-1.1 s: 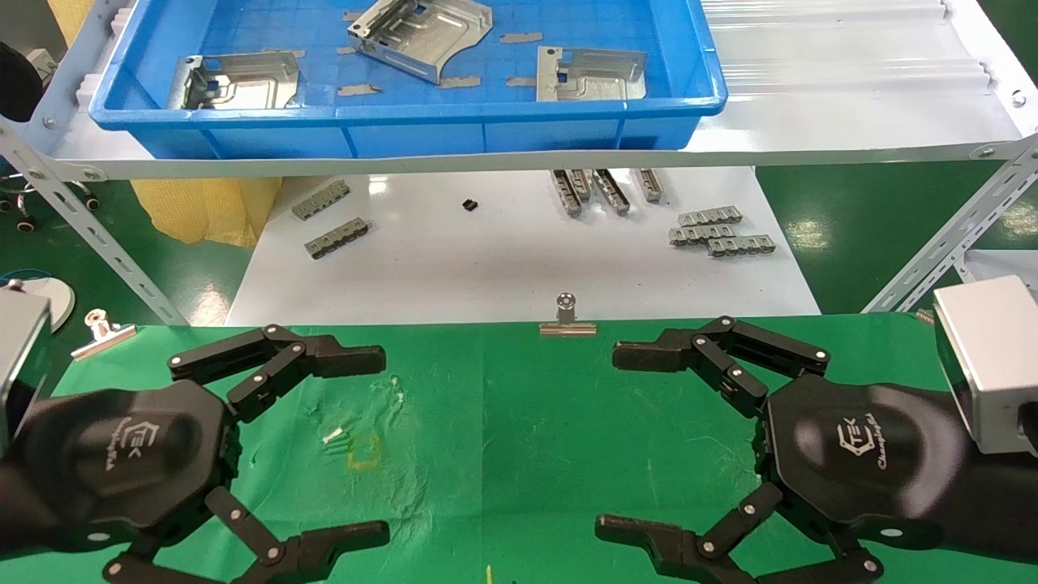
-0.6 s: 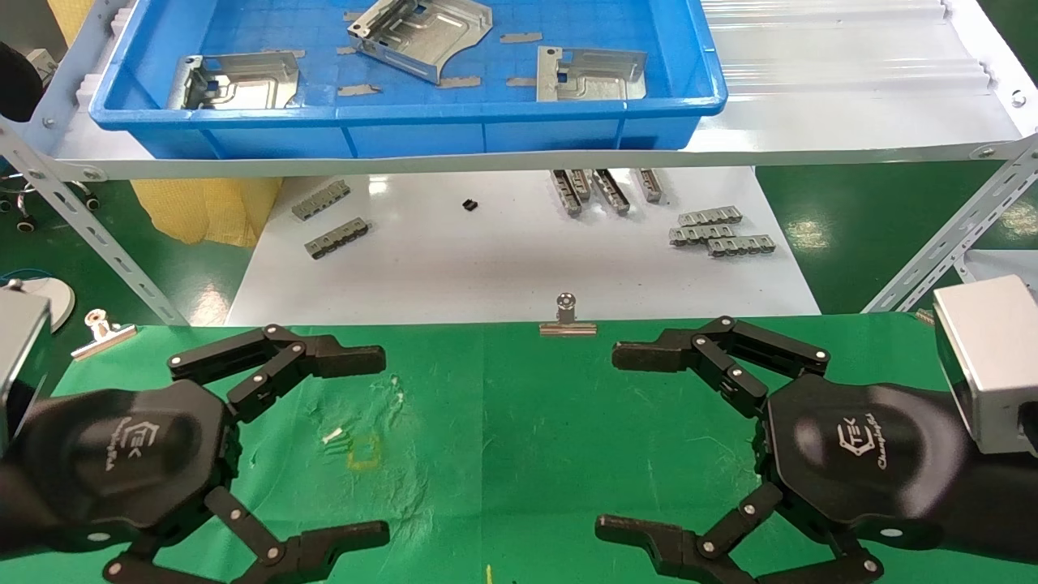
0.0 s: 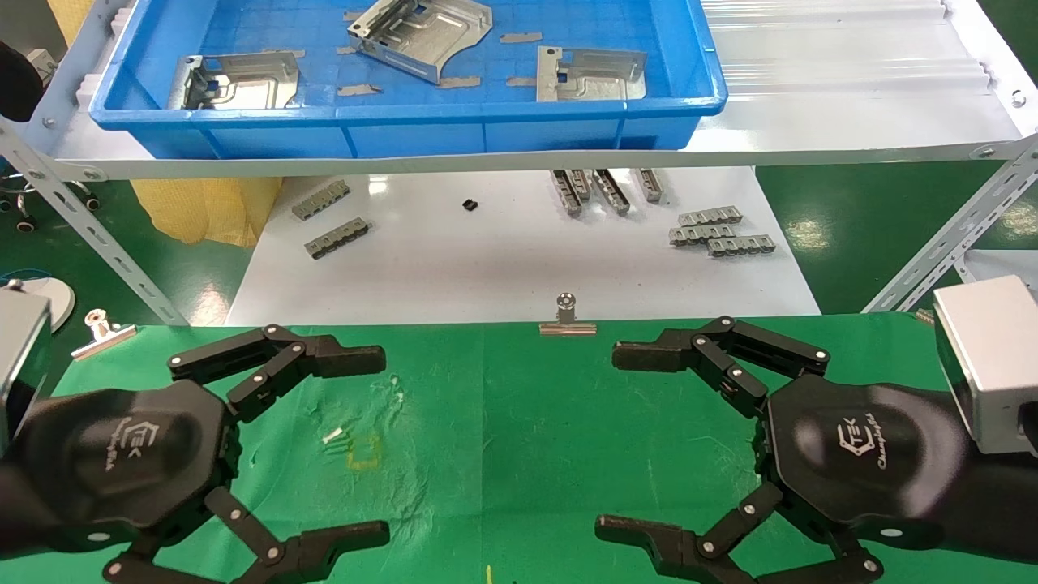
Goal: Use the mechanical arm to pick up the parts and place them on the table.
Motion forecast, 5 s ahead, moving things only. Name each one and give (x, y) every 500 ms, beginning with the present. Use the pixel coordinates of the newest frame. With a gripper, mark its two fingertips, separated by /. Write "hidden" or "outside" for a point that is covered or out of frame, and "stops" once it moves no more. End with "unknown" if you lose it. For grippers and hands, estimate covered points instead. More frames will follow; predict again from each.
stamped silver metal plate: (422, 34) (422, 34) (422, 34) (422, 34) (422, 34) (423, 34) (425, 35) (427, 35) (428, 28) (428, 8) (404, 52)
robot's left gripper: (382, 515)/(380, 373) (382, 515)/(380, 373) (382, 515)/(380, 373) (383, 510)/(380, 370) (406, 272)/(375, 183) (436, 40)/outside (416, 24)/outside (426, 35)/(379, 10) (431, 17)/(409, 6) outside outside
robot's right gripper: (661, 505)/(661, 371) (659, 502)/(660, 372) (648, 483)/(649, 384) (636, 452)/(637, 406) (633, 433)/(634, 423) (633, 431)/(634, 425) (633, 434)/(634, 423) (636, 452)/(637, 406) (648, 484)/(650, 383) (659, 502)/(660, 372) (661, 505)/(661, 371)

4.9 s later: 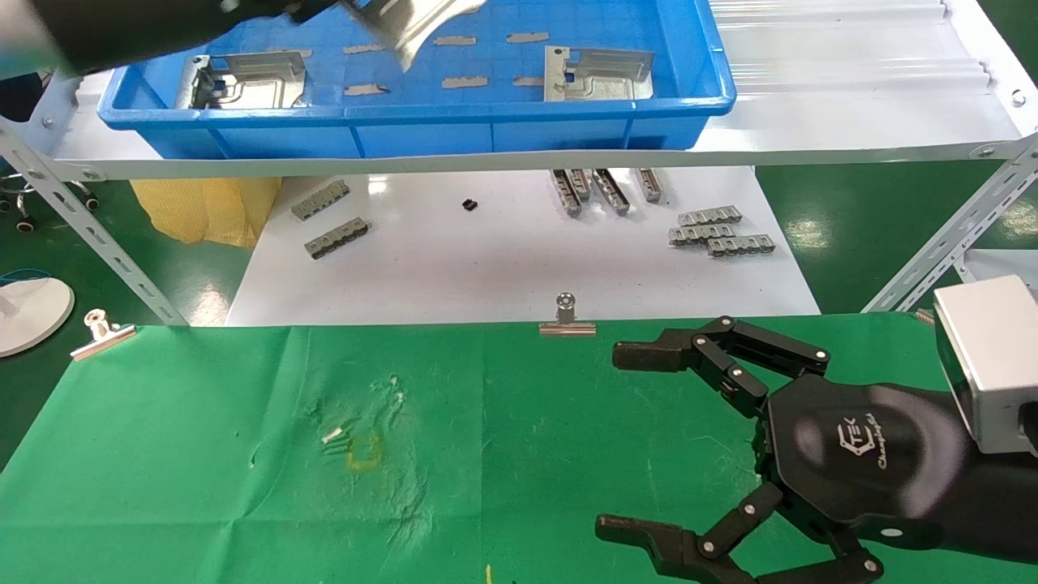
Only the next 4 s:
stamped silver metal plate: (417, 6) (373, 254) (365, 424) (366, 436) (367, 446) stops
robot's left gripper: outside (370, 235)/(367, 223) (374, 387)/(374, 376) (374, 404)/(374, 390) (368, 407)/(366, 375) (370, 410)/(363, 348) (376, 400)/(362, 322) (380, 406)/(364, 316) (382, 457)/(372, 341)

